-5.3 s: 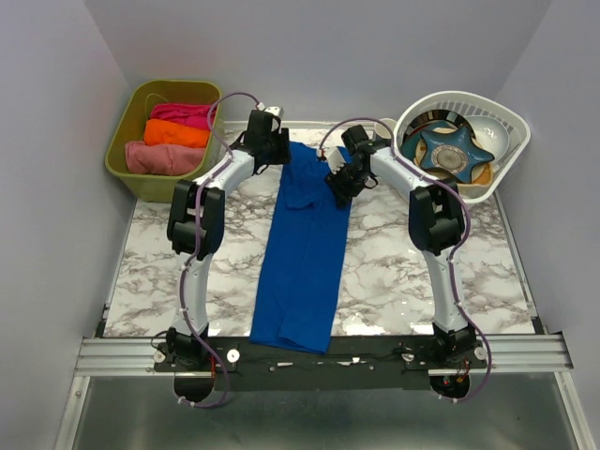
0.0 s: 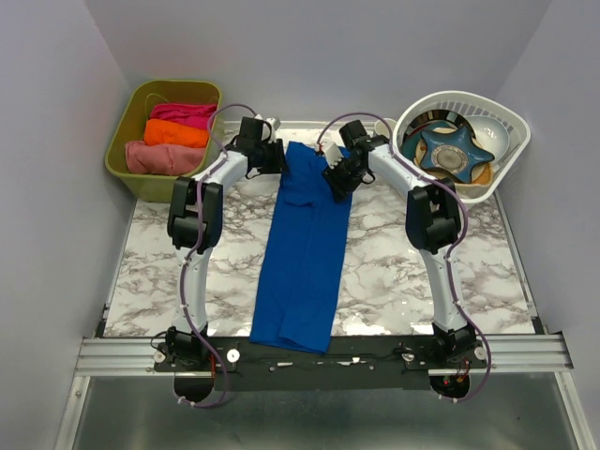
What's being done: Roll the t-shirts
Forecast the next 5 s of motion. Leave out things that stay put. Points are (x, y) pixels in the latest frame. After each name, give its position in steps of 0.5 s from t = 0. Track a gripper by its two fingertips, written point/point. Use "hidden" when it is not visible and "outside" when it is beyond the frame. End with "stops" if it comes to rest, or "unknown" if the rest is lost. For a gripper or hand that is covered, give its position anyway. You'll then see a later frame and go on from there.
robot's left gripper: (280, 171)/(288, 171) (288, 173)/(288, 173) (284, 169)/(284, 169) (278, 176)/(279, 176) (266, 155)/(273, 154) (283, 167)/(286, 167) (273, 173)/(277, 173) (264, 167)/(277, 165) (278, 200)/(287, 197) (285, 198)/(291, 196) (289, 200)/(289, 200)
robot's right gripper: (334, 202)/(341, 194) (335, 205)/(342, 197) (335, 205)/(342, 197) (335, 205)/(342, 197) (334, 198)/(341, 190) (331, 163)/(335, 156) (337, 161)/(337, 155) (341, 156)/(342, 148) (336, 154)/(339, 145) (335, 164)/(338, 155) (335, 172)/(338, 163)

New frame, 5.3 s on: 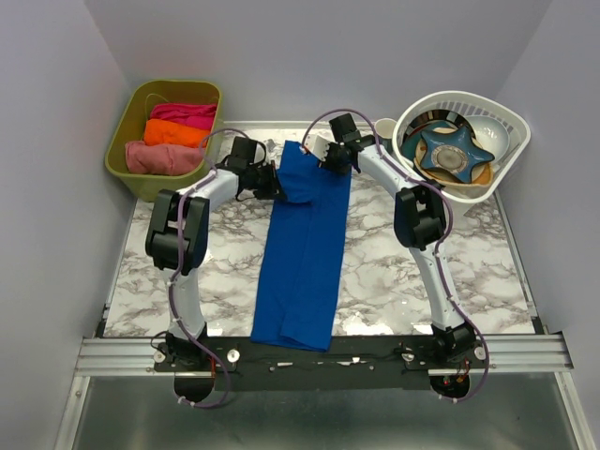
blue t-shirt: (305, 247) (305, 244) (306, 242) (307, 240) (307, 238) (308, 236) (309, 233) (310, 231) (310, 229) stops
robot's left gripper: (285, 196)/(285, 196) (281, 204)/(281, 204) (266, 201)/(272, 201) (285, 233)/(285, 233) (292, 224)/(292, 224) (300, 224)/(300, 224) (316, 278)/(316, 278) (329, 284)/(329, 284) (335, 266)/(338, 269) (282, 241)/(299, 246) (261, 295)/(281, 292)
robot's right gripper: (335, 173)/(338, 163) (336, 173)/(338, 164) (338, 175)/(341, 165) (336, 168)/(336, 161) (331, 156)/(330, 150) (342, 147)/(345, 135) (340, 180)/(341, 176) (342, 177)/(342, 173) (342, 168)/(344, 159) (352, 193)/(366, 179) (351, 279)/(368, 276)

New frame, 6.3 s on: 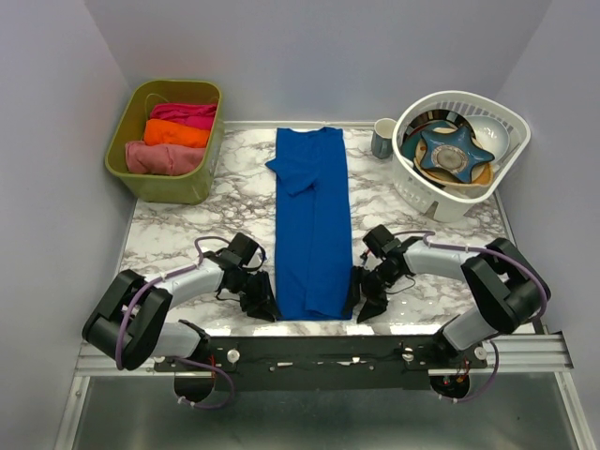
blue t-shirt: (312, 223) (312, 223) (314, 225) (314, 225) (314, 224) (314, 222) (314, 215) (313, 209) stops
robot's left gripper: (274, 319)/(280, 316) (277, 319)/(277, 319) (276, 318)/(276, 318) (277, 317)/(277, 317) (278, 313)/(278, 313) (285, 311)/(285, 311) (282, 291)/(282, 291) (278, 274)/(278, 274) (279, 262)/(279, 262) (265, 224)/(277, 228) (283, 269)/(286, 296)
robot's right gripper: (343, 312)/(358, 319) (346, 311)/(354, 315) (357, 316)/(357, 316) (351, 313)/(360, 317) (353, 316)/(353, 316) (352, 307)/(352, 307) (354, 290)/(354, 290) (352, 270)/(352, 270) (350, 265)/(350, 265) (353, 234)/(362, 232) (351, 281)/(350, 257)

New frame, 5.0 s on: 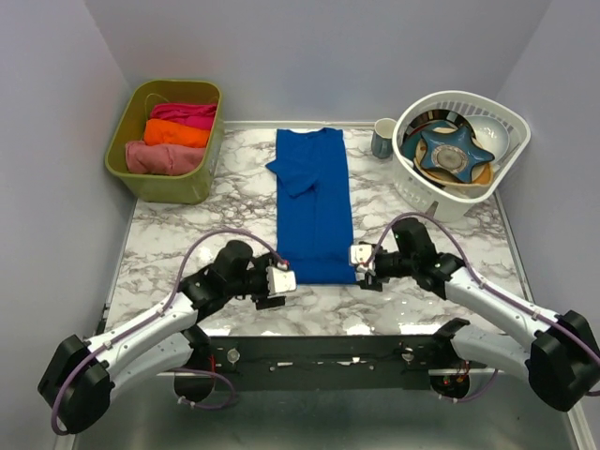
robot's left gripper: (282, 268)/(286, 295) (288, 278)/(287, 294) (288, 281)/(288, 281) (293, 280)/(293, 280) (297, 281)/(297, 281) (295, 275)/(295, 275) (292, 277)/(292, 277) (287, 270)/(289, 283) (289, 275)/(292, 301) (288, 274)/(289, 287) (286, 280)/(286, 294)
robot's right gripper: (352, 281)/(351, 258) (347, 281)/(343, 259) (346, 288)/(340, 267) (344, 294)/(337, 272) (337, 291)/(334, 268) (330, 291)/(329, 268) (333, 282)/(332, 266) (338, 280)/(338, 280) (333, 281)/(333, 281) stops

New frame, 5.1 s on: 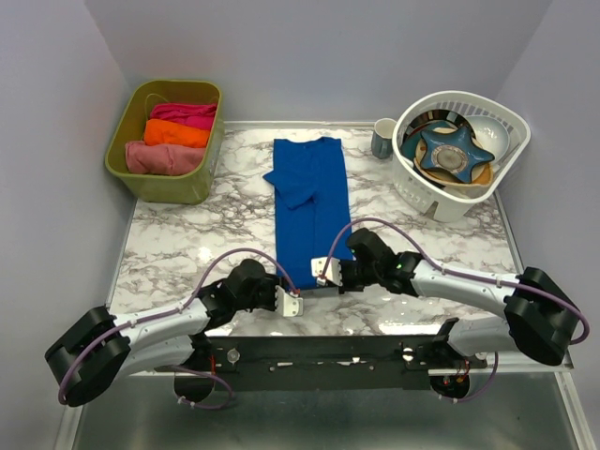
blue t-shirt: (310, 213) (310, 213) (312, 224) (314, 227) (314, 226) (313, 225) (313, 225) stops
robot's left gripper: (286, 280)/(286, 293) (287, 284)/(287, 284) (292, 292)/(292, 292) (288, 291)/(288, 291) (286, 280)/(286, 280) (286, 276)/(286, 276) (266, 266)/(268, 281) (287, 274)/(285, 296) (294, 271)/(292, 292) (297, 269)/(294, 289) (294, 276)/(294, 276)
robot's right gripper: (332, 282)/(332, 282) (332, 285)/(332, 285) (338, 296)/(338, 296) (341, 289)/(341, 289) (339, 276)/(339, 276) (340, 275)/(340, 275) (340, 272)/(340, 272) (339, 272)/(339, 272) (335, 269)/(335, 269) (331, 267)/(331, 267) (331, 269)/(330, 262)

